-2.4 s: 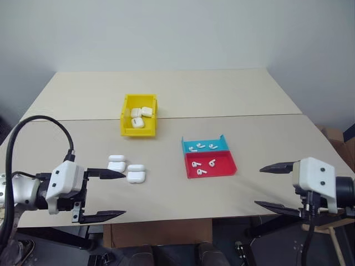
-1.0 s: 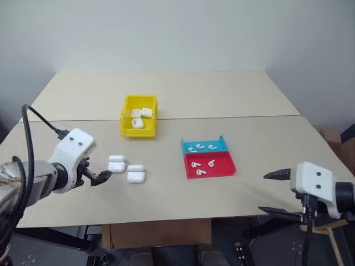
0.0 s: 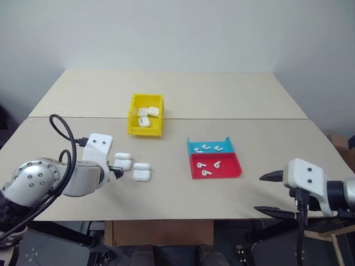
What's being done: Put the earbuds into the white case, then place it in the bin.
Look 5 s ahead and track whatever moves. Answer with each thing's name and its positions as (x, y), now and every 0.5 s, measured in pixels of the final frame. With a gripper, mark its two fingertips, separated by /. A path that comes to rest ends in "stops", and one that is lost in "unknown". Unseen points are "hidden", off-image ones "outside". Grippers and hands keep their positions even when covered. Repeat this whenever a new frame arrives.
white earbud case: (123, 162) (123, 162) (123, 162) (124, 162) (124, 162) hidden hidden (137, 115) (171, 148) (163, 170) (152, 184)
left gripper: (104, 165)/(123, 172) (112, 164)/(131, 170) (114, 163)/(133, 168) (114, 163)/(135, 166) (114, 163)/(135, 166) (115, 163)/(133, 166) (116, 152)/(134, 155) (128, 115)/(148, 124) (165, 142)/(182, 161) (157, 160)/(174, 183) (147, 172)/(162, 198)
right gripper: (259, 179)/(254, 207) (260, 180)/(254, 208) (262, 180)/(255, 208) (264, 180)/(255, 208) (264, 182)/(255, 210) (263, 183)/(254, 210) (261, 176)/(252, 203) (254, 154)/(244, 181) (231, 149)/(226, 177) (218, 159)/(217, 178) (206, 162)/(208, 173)

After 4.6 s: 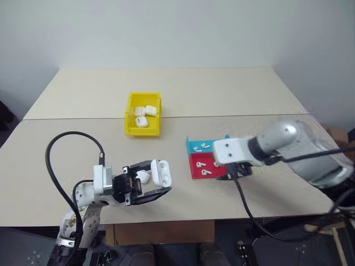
white earbud case: (161, 174) (150, 186) (149, 185) (149, 190) (148, 193) (149, 193) (150, 193) (151, 193) (151, 193) (152, 190) (160, 141)
white earbud: (206, 172) (206, 172) hidden hidden hidden hidden hidden hidden hidden hidden (226, 89)
left gripper: (155, 163)/(172, 188) (145, 174)/(160, 201) (144, 172)/(160, 200) (144, 176)/(159, 206) (143, 180)/(158, 209) (144, 180)/(159, 209) (145, 180)/(160, 208) (147, 180)/(161, 209) (147, 180)/(161, 209) (147, 176)/(162, 206) (154, 132)/(172, 159)
right gripper: (215, 161)/(215, 178) (204, 162)/(206, 172) (203, 167)/(206, 175) (203, 168)/(206, 175) (202, 169)/(205, 175) (202, 169)/(205, 175) (202, 170)/(204, 175) (202, 170)/(204, 175) (202, 170)/(204, 175) (201, 163)/(203, 167) (222, 99)/(218, 106)

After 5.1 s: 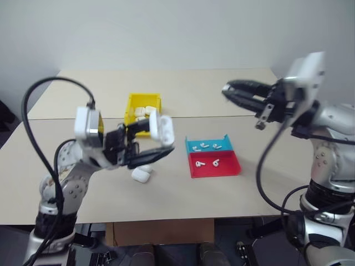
white earbud case: (162, 129) (179, 127) (178, 130) (177, 132) (176, 135) (168, 145) (145, 174) (150, 174) stops
white earbud: (226, 89) (214, 95) (193, 109) (181, 117) (179, 123) (172, 139) (149, 166) (154, 166) stops
left gripper: (156, 121)/(175, 147) (172, 122)/(190, 149) (171, 125)/(189, 151) (171, 127)/(188, 154) (170, 129)/(187, 156) (163, 137)/(177, 162) (141, 162)/(154, 190) (145, 162)/(159, 190) stops
right gripper: (227, 83)/(222, 91) (216, 85)/(210, 98) (194, 100)/(190, 113) (180, 109)/(177, 122) (184, 110)/(181, 125) (201, 96)/(195, 119) (205, 127)/(204, 140) (208, 133)/(211, 142) (208, 139)/(211, 147) stops

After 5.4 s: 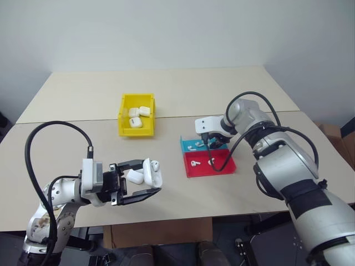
white earbud case: (153, 173) (153, 173) (154, 172) (154, 170) (156, 152) (164, 139) (176, 132) (185, 127) stops
white earbud: (156, 166) (156, 165) (156, 165) (157, 162) (159, 145) (167, 132) (179, 127) (189, 122) stops
white earbud: (211, 145) (211, 145) (211, 145) hidden (217, 80) (218, 89) (206, 106) (196, 120) (192, 126) (190, 127) (191, 132)
left gripper: (148, 162)/(161, 189) (148, 162)/(162, 188) (149, 161)/(163, 188) (149, 158)/(163, 185) (151, 143)/(167, 168) (159, 133)/(175, 156) (170, 127)/(186, 151) (179, 122)/(195, 146) stops
right gripper: (208, 141)/(210, 148) (208, 141)/(210, 148) (209, 142)/(210, 147) (210, 135)/(211, 140) (216, 88)/(214, 95) (219, 85)/(214, 93) (207, 102)/(202, 110) (197, 115)/(192, 124) (194, 121)/(187, 131) (192, 122)/(185, 132) (192, 125)/(186, 140)

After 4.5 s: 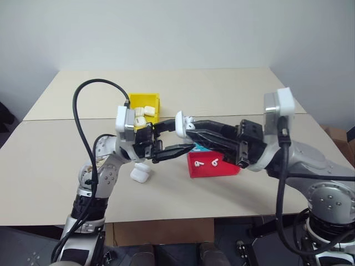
white earbud case: (185, 127) (186, 127) (194, 126) (207, 130) (207, 130) (206, 130) (184, 116) (156, 99) (149, 110) (148, 119) (148, 123)
white earbud: (190, 120) (190, 120) (197, 121) (211, 125) hidden hidden hidden hidden hidden hidden hidden
white earbud: (190, 127) (191, 132) (198, 131) (212, 136) (212, 136) hidden hidden hidden hidden hidden hidden
left gripper: (180, 122)/(196, 146) (180, 122)/(196, 145) (189, 121)/(202, 143) (202, 124)/(215, 147) (202, 124)/(215, 146) (200, 122)/(212, 144) (177, 112)/(190, 127) (148, 100)/(162, 107) (142, 103)/(158, 109) (143, 98)/(162, 105) (140, 106)/(158, 117)
right gripper: (192, 122)/(185, 132) (192, 125)/(186, 140) (214, 90)/(210, 106) (182, 104)/(181, 108) (187, 119)/(186, 122) (195, 120)/(194, 124) (211, 120)/(210, 124) (230, 121)/(230, 123) (236, 127)/(236, 129) (239, 137)/(239, 139) (246, 150)/(246, 152)

